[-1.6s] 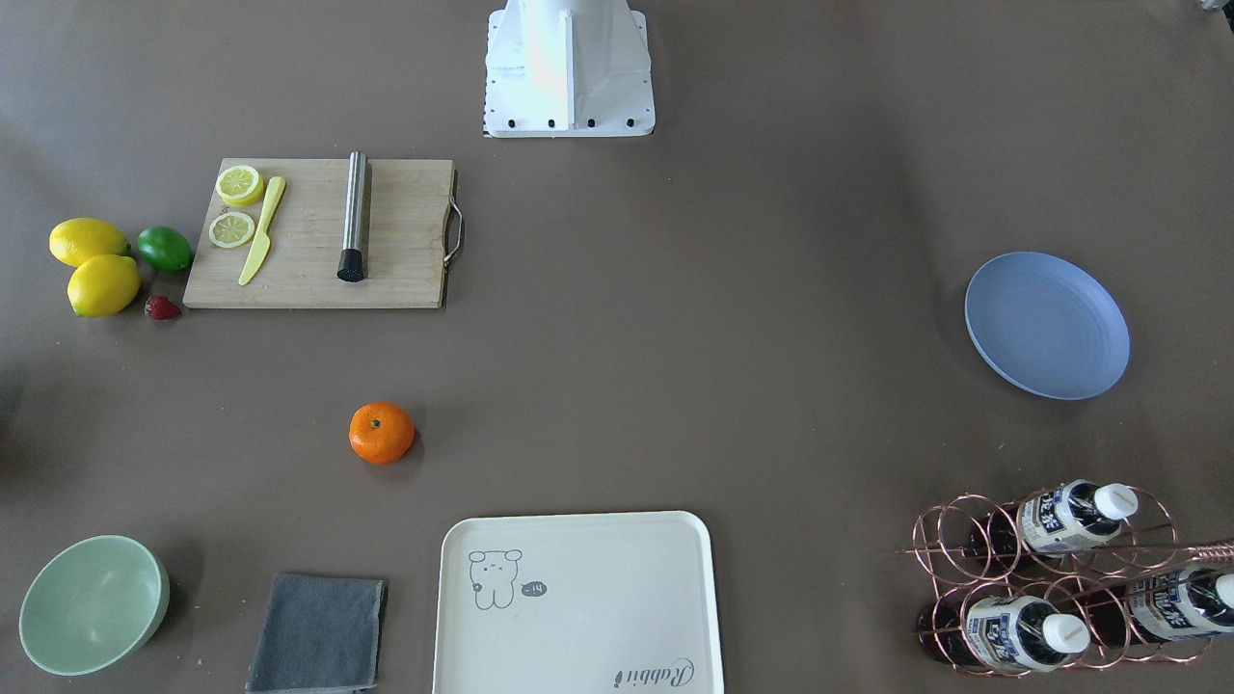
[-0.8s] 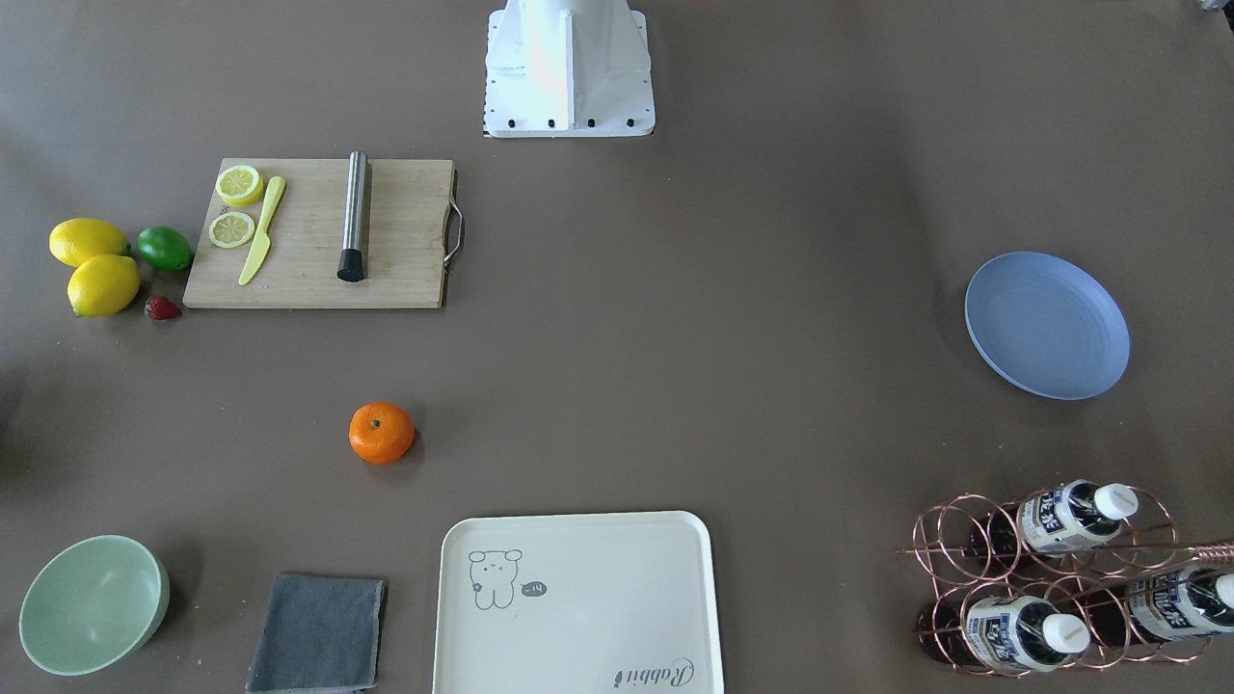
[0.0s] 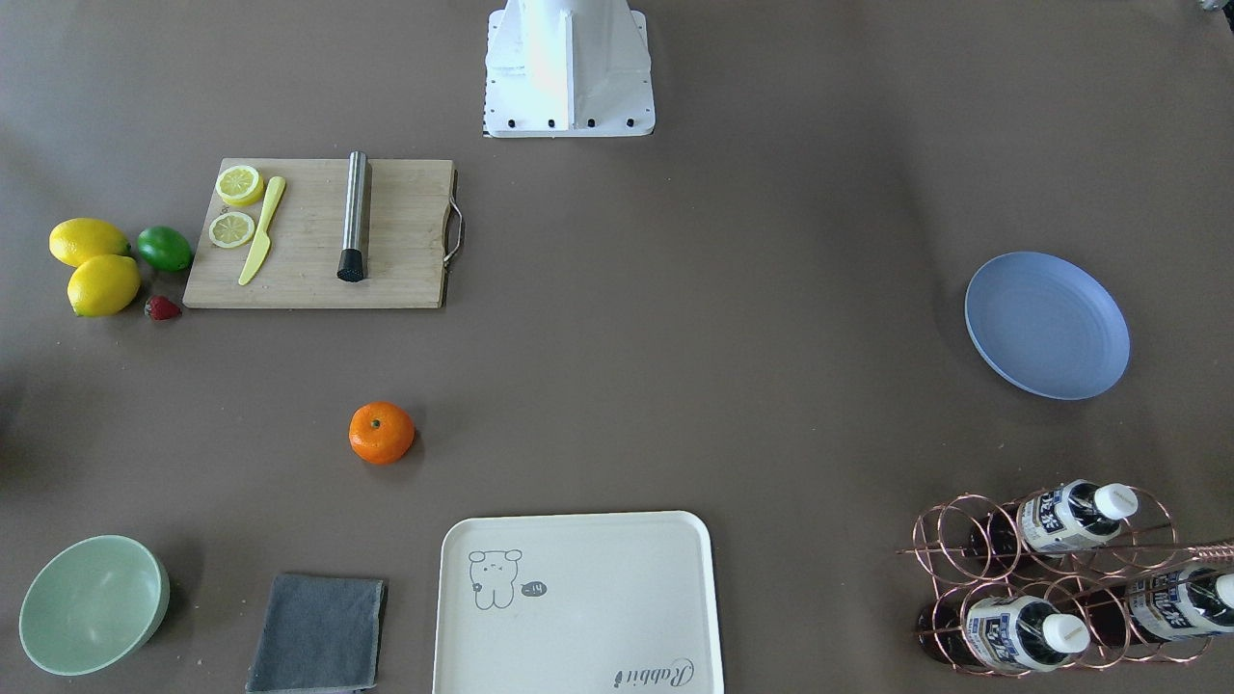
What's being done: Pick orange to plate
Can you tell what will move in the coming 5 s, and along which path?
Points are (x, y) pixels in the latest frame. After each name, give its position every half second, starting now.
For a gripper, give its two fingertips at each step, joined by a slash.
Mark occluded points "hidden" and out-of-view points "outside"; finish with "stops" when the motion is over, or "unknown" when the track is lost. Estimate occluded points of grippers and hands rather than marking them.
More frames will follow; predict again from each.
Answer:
blue plate: (1047, 326) (1047, 326) (1047, 326) (1047, 326) (1047, 326) (1047, 326) (1047, 326) (1047, 326) (1047, 326) (1031, 329) (974, 339)
robot's left gripper: outside outside outside outside outside outside/(1180, 293) (1194, 322)/(1134, 317) (1173, 330)/(1120, 325) (1163, 340)/(1118, 336) (1137, 343)/(1122, 342) (1092, 343)/(1089, 343)
robot's right gripper: outside outside outside outside outside outside outside outside outside outside (44, 339)/outside

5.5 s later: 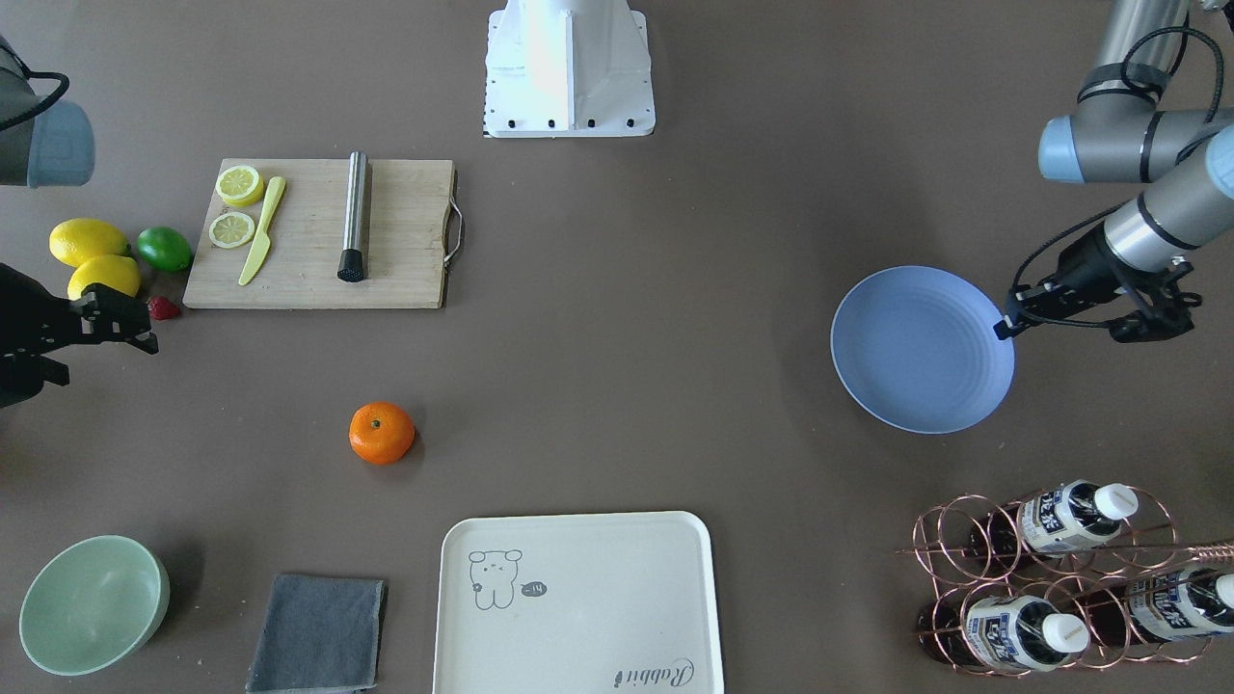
blue plate: (922, 349) (766, 342) (653, 300) (593, 276) (573, 270) (555, 264) stops
orange: (382, 432) (382, 432) (382, 432) (385, 433) (392, 434) (404, 429) (472, 361) (530, 302) (537, 287) (544, 272) (550, 260)
robot's left gripper: (950, 332)/(948, 332) (806, 315)/(804, 315) (708, 278)/(706, 278) (650, 254)/(648, 254) (632, 242)/(628, 243) (663, 231)/(615, 237) (752, 264)/(694, 269) (858, 306)/(797, 310) (869, 311)/(808, 314) (869, 310)/(807, 314) (883, 310)/(821, 313)
robot's right gripper: (192, 347)/(110, 376) (320, 359)/(241, 383) (397, 399)/(325, 420) (404, 416)/(333, 434) (414, 416)/(344, 434) (432, 419)/(376, 433) (501, 353)/(443, 368) (563, 279)/(512, 292) (577, 256)/(528, 268) (573, 251)/(524, 264) (528, 244)/(462, 262)

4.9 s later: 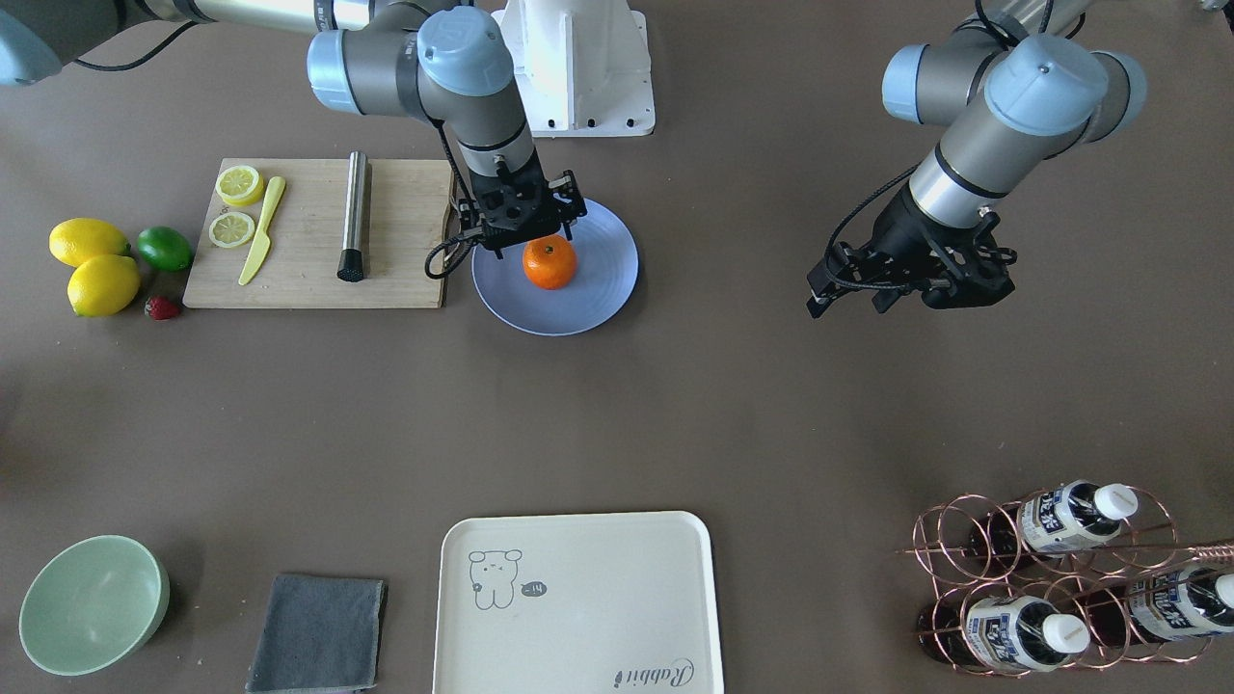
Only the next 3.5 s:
robot's left gripper: (874, 309)/(812, 313) (990, 313)/(923, 309) (1182, 267)/(1116, 252) outside/(1225, 229) outside outside stops
robot's right gripper: (551, 240)/(487, 257) (341, 287)/(266, 309) (45, 286)/outside outside outside stops

